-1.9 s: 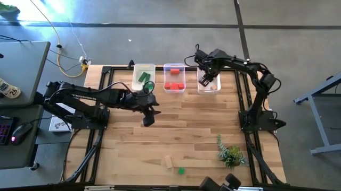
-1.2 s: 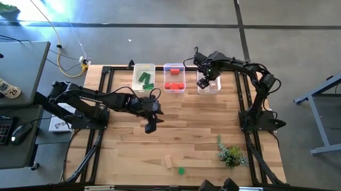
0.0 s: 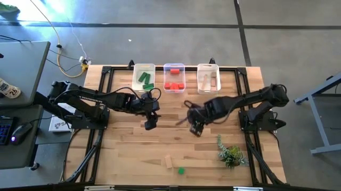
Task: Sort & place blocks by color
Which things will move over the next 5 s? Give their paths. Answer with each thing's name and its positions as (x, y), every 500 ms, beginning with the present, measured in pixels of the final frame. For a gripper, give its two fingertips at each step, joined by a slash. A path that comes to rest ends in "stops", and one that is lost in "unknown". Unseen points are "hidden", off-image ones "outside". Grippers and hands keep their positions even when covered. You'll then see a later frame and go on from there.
green cube: (181, 171) (181, 171) (181, 171) (181, 171) (181, 171) hidden hidden hidden hidden (175, 156) (173, 141)
robot's right gripper: (195, 126)/(199, 118) (191, 150)/(187, 139) (185, 163)/(178, 154) (183, 168)/(176, 160) (185, 174)/(178, 166) (184, 175)/(177, 168) (183, 173)/(178, 168) (181, 172)/(179, 169) (180, 170)/(178, 167) (177, 162)/(175, 159) (173, 145)/(172, 141)

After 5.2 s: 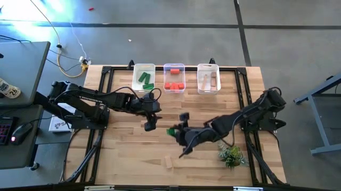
green cube: (171, 132) (170, 115) (171, 112) (171, 111) (171, 110) (170, 110) (164, 104) (159, 99) hidden hidden hidden
robot's left gripper: (161, 111)/(162, 117) (166, 109)/(167, 116) (169, 108)/(169, 115) (171, 108)/(171, 115) (172, 107)/(172, 114) (172, 109)/(172, 113) (168, 108)/(168, 113) (156, 93)/(157, 97) (144, 75)/(146, 78) (142, 76)/(146, 81) (145, 86)/(149, 91)
robot's right gripper: (172, 134)/(171, 130) (171, 118)/(171, 113) (171, 115)/(172, 111) (171, 114)/(172, 110) (171, 112)/(172, 108) (171, 114)/(171, 110) (171, 116)/(172, 110) (171, 119)/(172, 111) (171, 119)/(172, 111) (171, 125)/(171, 117) (173, 138)/(171, 130)

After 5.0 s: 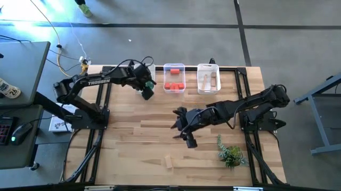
robot's left gripper: (145, 86)/(149, 91) (147, 107)/(150, 113) (149, 133)/(150, 141) (159, 151)/(157, 159) (168, 153)/(163, 159) (173, 151)/(168, 157) (172, 153)/(167, 159) (172, 157)/(166, 163) (171, 158)/(165, 165) stops
robot's right gripper: (173, 138)/(171, 130) (170, 150)/(167, 142) (172, 156)/(170, 148) (177, 158)/(176, 150) (173, 148)/(174, 140) (172, 138)/(174, 130) (174, 136)/(176, 128) stops

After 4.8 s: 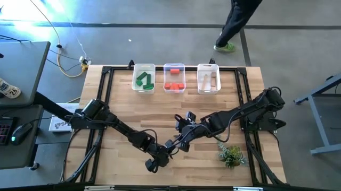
plain wooden block: (168, 162) (168, 162) (169, 162) (170, 160) (179, 144) (191, 124) (197, 112) (201, 103) (204, 93) (204, 87) (204, 86)
robot's left gripper: (172, 160)/(166, 166) (172, 161)/(166, 166) (171, 161)/(168, 164) (172, 159)/(170, 162) (182, 145)/(180, 149) (193, 124)/(192, 128) (202, 108)/(201, 111) (204, 100)/(204, 104) (206, 90)/(207, 94) (205, 84)/(206, 88) (205, 84)/(206, 88)
robot's right gripper: (175, 136)/(176, 129) (175, 136)/(177, 129) (175, 136)/(177, 129) (175, 131)/(178, 124) (181, 114)/(184, 106) (189, 94)/(193, 87) (205, 80)/(210, 74) (207, 82)/(212, 77) (209, 83)/(213, 79) (209, 84)/(213, 80) (205, 86)/(210, 82)

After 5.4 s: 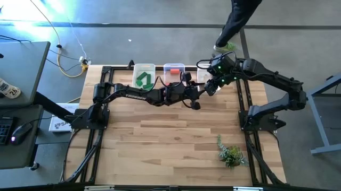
plain wooden block: (204, 87) (204, 86) (206, 83) (209, 80) (208, 83) stops
robot's left gripper: (205, 84)/(206, 88) (204, 83)/(205, 87) (202, 80)/(204, 86) (187, 77)/(189, 82) (177, 85)/(178, 90) (173, 87)/(175, 93) (165, 90)/(167, 96) (165, 93)/(166, 99) (160, 94)/(161, 100) (153, 93)/(155, 99) (147, 92)/(149, 98)
robot's right gripper: (204, 87)/(207, 85) (204, 87)/(205, 86) (209, 84)/(210, 84) (215, 73)/(216, 72) (213, 72)/(214, 71) (211, 69)/(212, 69) (207, 76)/(208, 75) (207, 76)/(208, 75) (207, 78)/(210, 75) (206, 76)/(209, 73) (204, 87)/(207, 84)

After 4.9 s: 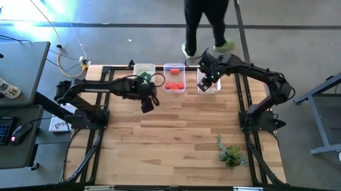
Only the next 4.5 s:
robot's left gripper: (148, 92)/(150, 98) (147, 99)/(148, 105) (141, 107)/(142, 113) (138, 109)/(139, 114) (139, 108)/(139, 114) (140, 110)/(140, 116) (140, 110)/(140, 116) (137, 104)/(137, 110) (133, 101)/(133, 108) (134, 105)/(134, 112)
robot's right gripper: (204, 84)/(208, 81) (205, 99)/(207, 95) (204, 109)/(206, 104) (208, 109)/(209, 103) (212, 108)/(214, 104) (211, 107)/(212, 103) (210, 108)/(210, 104) (210, 108)/(211, 104) (213, 107)/(213, 102) (212, 111)/(212, 107)

